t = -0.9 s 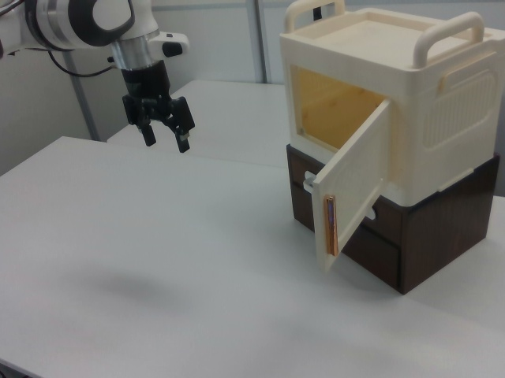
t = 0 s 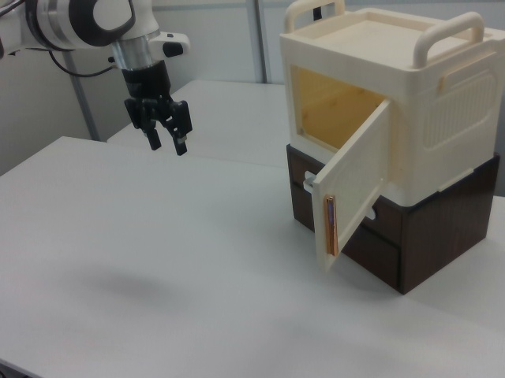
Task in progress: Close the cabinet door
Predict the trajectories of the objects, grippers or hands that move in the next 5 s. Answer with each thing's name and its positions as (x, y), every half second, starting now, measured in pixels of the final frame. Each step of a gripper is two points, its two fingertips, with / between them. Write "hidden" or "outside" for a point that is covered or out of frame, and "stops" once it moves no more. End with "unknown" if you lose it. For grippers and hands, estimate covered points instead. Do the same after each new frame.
cream cabinet door with copper handle: (353, 182) (353, 182) (353, 182) (353, 182) (353, 182) (353, 182) (353, 182) (343, 168) (320, 138) (337, 123) (342, 120)
gripper: (183, 153)/(158, 148) (174, 154)/(173, 154) (201, 136)/(201, 136) (255, 96)/(255, 96) (337, 94)/(337, 93) (366, 150)/(366, 150) (377, 178)/(377, 178) (344, 152)/(343, 152) (339, 124)/(338, 123) (349, 108)/(349, 108) (360, 103)/(360, 103)

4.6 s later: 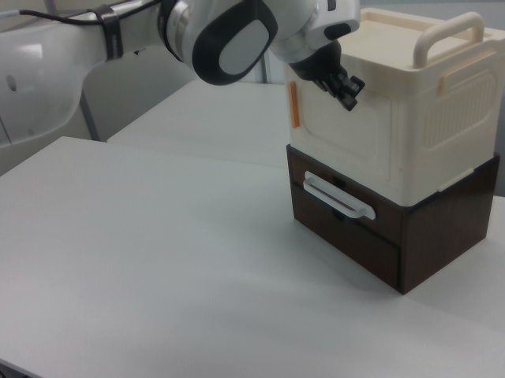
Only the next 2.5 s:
gripper: (352, 106)/(352, 106) (360, 103)/(360, 103) (342, 118)/(342, 118) (253, 137)/(253, 136) (185, 139)/(185, 139) (184, 146)/(176, 145)

